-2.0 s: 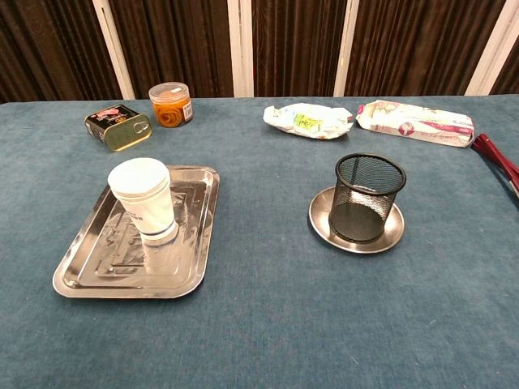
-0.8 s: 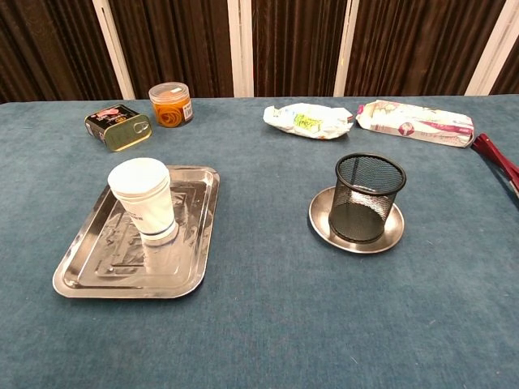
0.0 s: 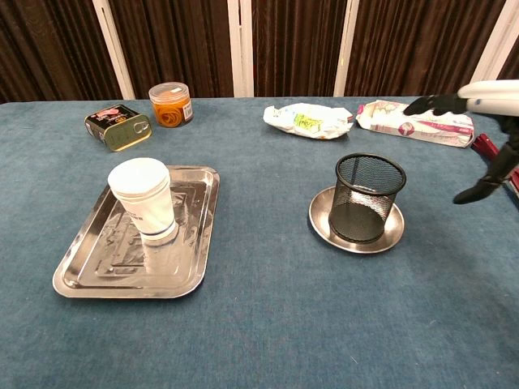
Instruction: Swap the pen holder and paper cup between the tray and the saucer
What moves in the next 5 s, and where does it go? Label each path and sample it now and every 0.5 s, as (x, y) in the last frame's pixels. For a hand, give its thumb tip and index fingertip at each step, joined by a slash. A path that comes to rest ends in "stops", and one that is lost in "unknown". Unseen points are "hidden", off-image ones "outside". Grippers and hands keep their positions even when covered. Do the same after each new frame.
black mesh pen holder: (365, 198) (365, 198) (364, 197) (341, 170) (293, 155) (282, 162) (278, 165) stops
left robot hand: outside outside outside outside outside outside outside outside (89, 228)/(145, 145) (156, 232)/(199, 156) (153, 223)/(191, 163)
right robot hand: (455, 201)/(405, 113) (402, 210)/(358, 131) (382, 210)/(352, 156) (354, 183)/(331, 134) (309, 166)/(287, 116) (304, 165)/(275, 100) outside outside outside outside outside

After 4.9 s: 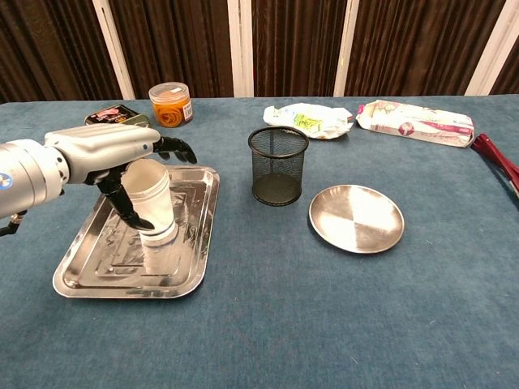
black mesh pen holder: (278, 165) (278, 165) (278, 165) (278, 165) (278, 165) (278, 165) (278, 165) (278, 165) (278, 166) (269, 158) (250, 105)
white paper cup: (145, 198) (142, 191) (193, 204) (226, 216) (230, 220) stops
left robot hand: (152, 228)/(195, 161) (157, 206)/(178, 171) (208, 222)/(233, 183) (240, 240)/(272, 188) (245, 246)/(287, 171) (240, 195)/(282, 114) (260, 174)/(291, 110) (306, 172)/(326, 109) (297, 189)/(321, 134) (282, 170)/(297, 131) (258, 115)/(277, 77)

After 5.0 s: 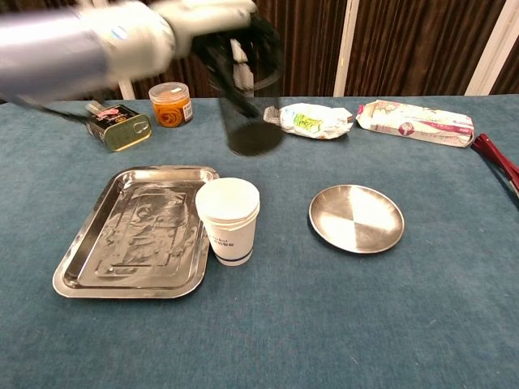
black mesh pen holder: (250, 105) (129, 137) (123, 182) (142, 199) stops
white paper cup: (230, 220) (230, 220) (230, 220) (230, 220) (230, 220) (230, 220) (230, 220) (230, 221) (231, 221) (244, 209) (305, 176)
left robot hand: (258, 115)/(277, 77) (127, 143)/(165, 100) (120, 193)/(158, 150) (109, 192)/(158, 125) (35, 138)/(82, 45) outside outside outside outside outside outside
right robot hand: outside outside outside outside outside (464, 205)/(396, 106) (345, 227)/(285, 132) (259, 239)/(209, 152) (246, 237)/(209, 174) (252, 223)/(224, 171) (314, 186)/(289, 137)

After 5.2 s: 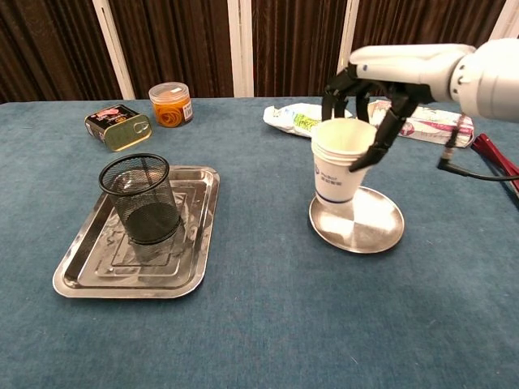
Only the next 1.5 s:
white paper cup: (341, 160) (367, 178) (384, 190) (382, 193)
right robot hand: (351, 169)/(326, 120) (377, 186)/(352, 142) (399, 197)/(363, 152) (431, 177)/(385, 94)

